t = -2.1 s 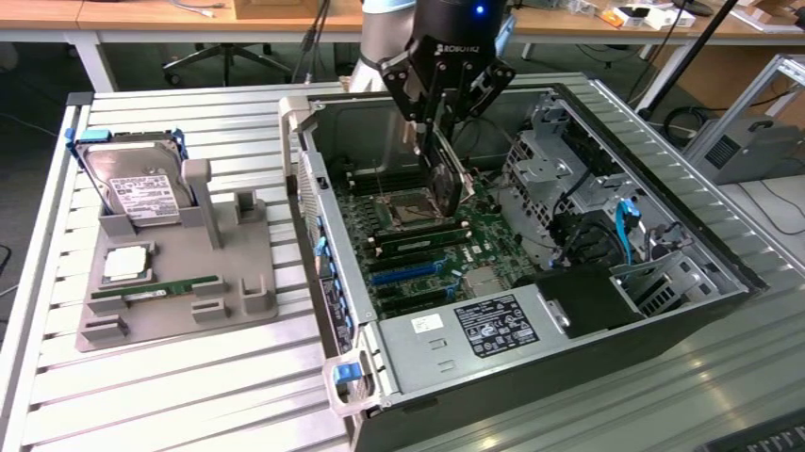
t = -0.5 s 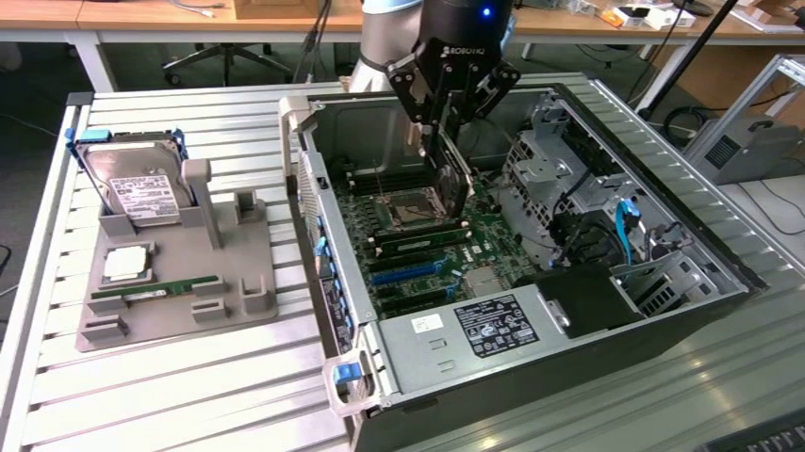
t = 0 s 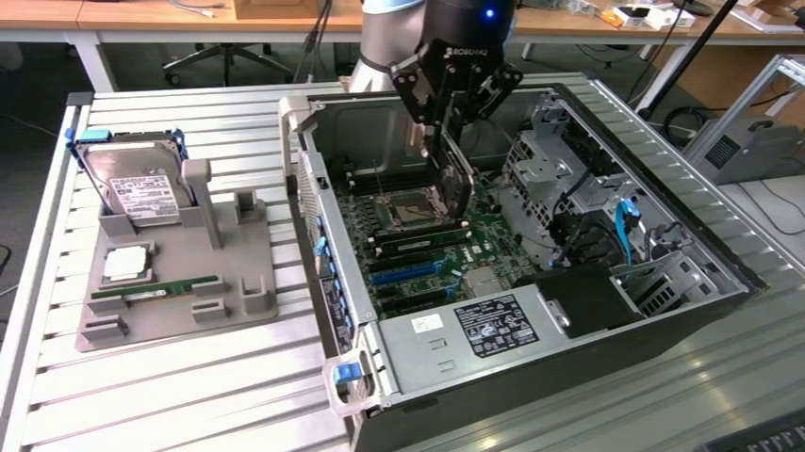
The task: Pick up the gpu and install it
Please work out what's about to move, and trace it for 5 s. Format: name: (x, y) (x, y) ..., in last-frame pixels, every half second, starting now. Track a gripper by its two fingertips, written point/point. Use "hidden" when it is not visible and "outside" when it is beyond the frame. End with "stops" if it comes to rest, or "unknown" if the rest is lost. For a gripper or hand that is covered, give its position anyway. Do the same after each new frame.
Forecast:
graphics card: (445, 168) (447, 168) (449, 169) (452, 169) (455, 169) (462, 170) (470, 171) (473, 175) stops
gripper: (447, 148)/(433, 149) (450, 149)/(435, 150) (452, 149)/(437, 151) (453, 150)/(439, 151) (455, 151)/(441, 152) (462, 153)/(447, 154) (470, 155)/(456, 156) (477, 159)/(463, 161) (477, 159)/(463, 160) (473, 152)/(459, 153) (481, 157)/(467, 158)

